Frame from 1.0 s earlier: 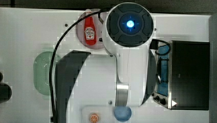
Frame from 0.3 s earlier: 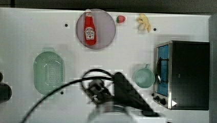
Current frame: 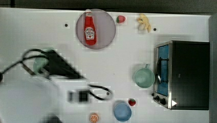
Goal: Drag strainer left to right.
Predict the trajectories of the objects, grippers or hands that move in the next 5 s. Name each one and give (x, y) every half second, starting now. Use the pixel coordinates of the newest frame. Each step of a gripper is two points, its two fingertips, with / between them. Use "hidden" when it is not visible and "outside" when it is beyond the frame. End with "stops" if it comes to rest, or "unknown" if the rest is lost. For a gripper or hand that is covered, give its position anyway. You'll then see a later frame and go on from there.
green oval strainer: (49, 73) (49, 73) (49, 73) (49, 73) (49, 73) (51, 74) (61, 73) (78, 71) (93, 71) (104, 72) (115, 72)
gripper: (82, 90)/(63, 72) (45, 93)/(35, 78) (41, 91)/(37, 75) (50, 90)/(50, 76) (58, 86)/(58, 72) (62, 84)/(62, 71) (69, 82)/(70, 69) (88, 80)/(90, 67) (104, 79)/(106, 66) (114, 80)/(114, 67) (123, 80)/(124, 67)

